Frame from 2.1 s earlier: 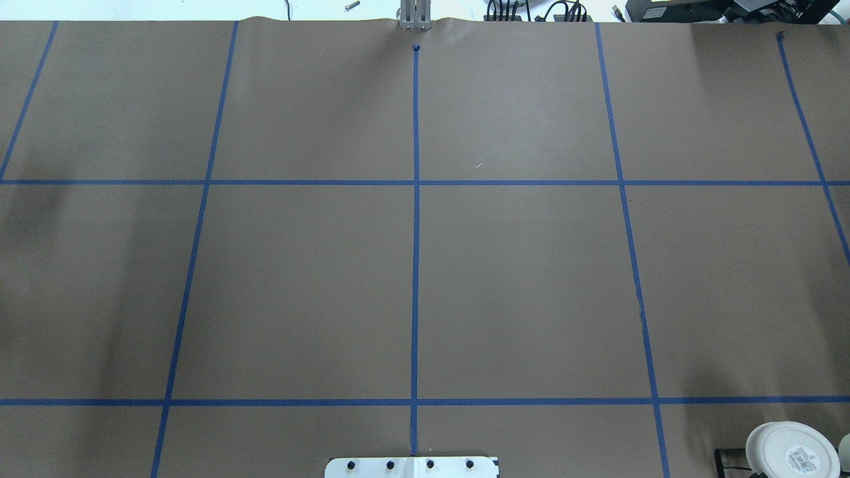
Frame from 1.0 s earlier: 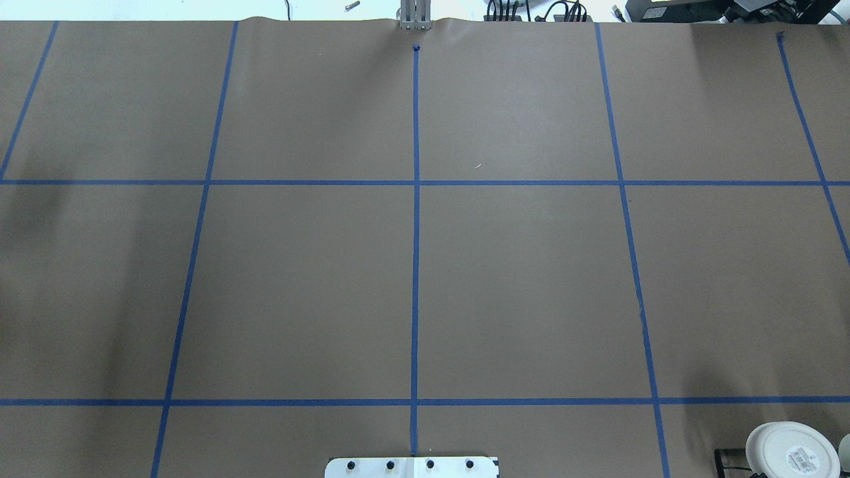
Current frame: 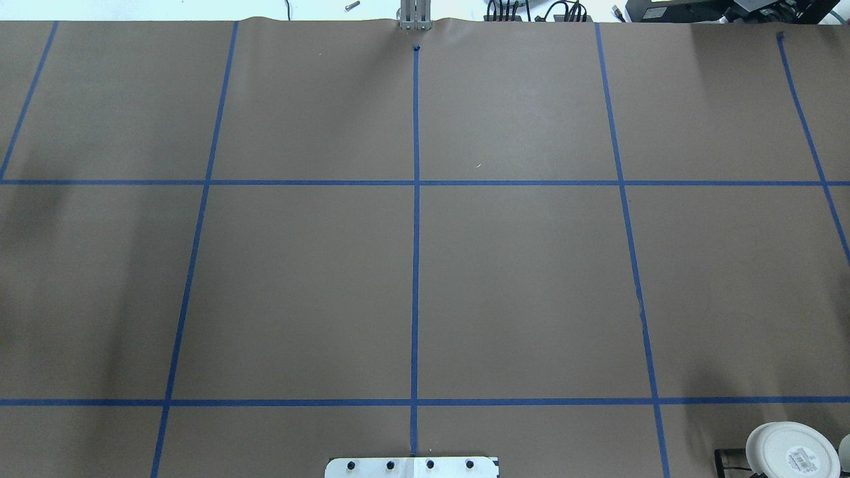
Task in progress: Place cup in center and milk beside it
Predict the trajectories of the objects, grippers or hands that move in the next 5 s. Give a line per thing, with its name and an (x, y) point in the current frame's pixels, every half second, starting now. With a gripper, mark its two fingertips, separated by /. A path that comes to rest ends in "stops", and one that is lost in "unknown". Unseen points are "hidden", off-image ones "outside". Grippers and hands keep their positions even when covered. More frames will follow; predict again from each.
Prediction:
white mug: hidden hidden (701, 105) (505, 112) (439, 153) (425, 173) (432, 174) stops
right gripper: outside outside (732, 96)/(743, 101) (526, 104)/(538, 109) (455, 145)/(467, 151) (441, 165)/(452, 170) (443, 164)/(459, 170) (430, 154)/(479, 157) (471, 141)/(524, 145) (512, 128)/(568, 133) (546, 124)/(604, 128)

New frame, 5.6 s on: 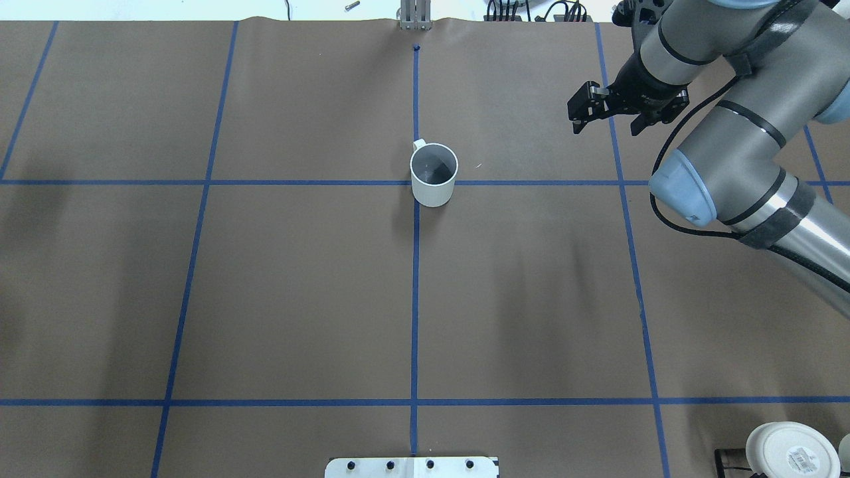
blue and white milk carton: hidden hidden hidden hidden hidden hidden hidden hidden (3, 161) (30, 121) (118, 99)
right gripper: (576, 133)/(634, 134) (573, 137)/(630, 138) (569, 142)/(626, 143) (566, 145)/(623, 146) (566, 147)/(623, 147) (566, 147)/(623, 147) (567, 145)/(624, 145) (568, 142)/(625, 142) (573, 137)/(631, 137) (579, 133)/(637, 134) (584, 133)/(641, 134)

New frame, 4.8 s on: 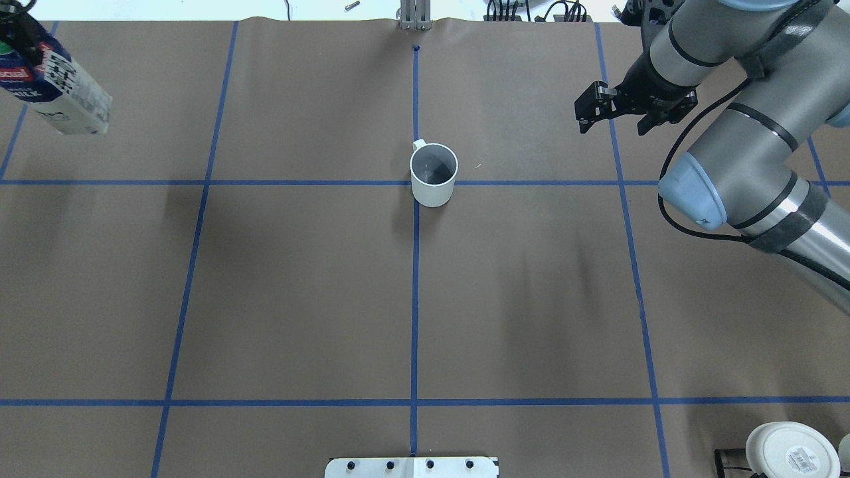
blue and white milk carton: (54, 85) (193, 116) (300, 146) (357, 161) (374, 163) (379, 168) stops
left gripper: (0, 56)/(39, 54) (144, 85)/(191, 81) (261, 115)/(310, 111) (325, 132)/(372, 129) (343, 135)/(391, 132) (346, 142)/(400, 138) (348, 146)/(405, 142) outside outside outside outside
right gripper: (583, 133)/(640, 134) (586, 133)/(643, 134) (586, 134)/(643, 135) (586, 134)/(643, 136) (586, 134)/(643, 137) (587, 134)/(644, 137) (613, 136)/(670, 139) (680, 142)/(736, 146) (747, 149)/(803, 153) (793, 153)/(849, 158) outside

